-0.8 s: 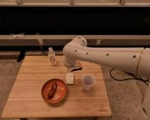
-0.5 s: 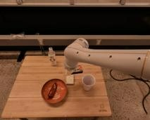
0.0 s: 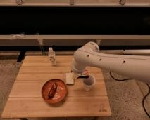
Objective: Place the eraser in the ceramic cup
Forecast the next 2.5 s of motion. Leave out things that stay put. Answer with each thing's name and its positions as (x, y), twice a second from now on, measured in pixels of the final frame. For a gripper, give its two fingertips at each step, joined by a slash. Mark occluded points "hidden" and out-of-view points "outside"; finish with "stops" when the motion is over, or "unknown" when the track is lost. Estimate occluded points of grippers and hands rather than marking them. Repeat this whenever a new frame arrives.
black, white and orange packet: (83, 74) (84, 76) (85, 78) (86, 80) (88, 81) (89, 82)
robot's right gripper: (71, 74)/(71, 73) (72, 76)/(72, 75) (73, 83)/(72, 72) (74, 84)/(74, 70) (76, 84)/(75, 70) (77, 84)/(76, 70)

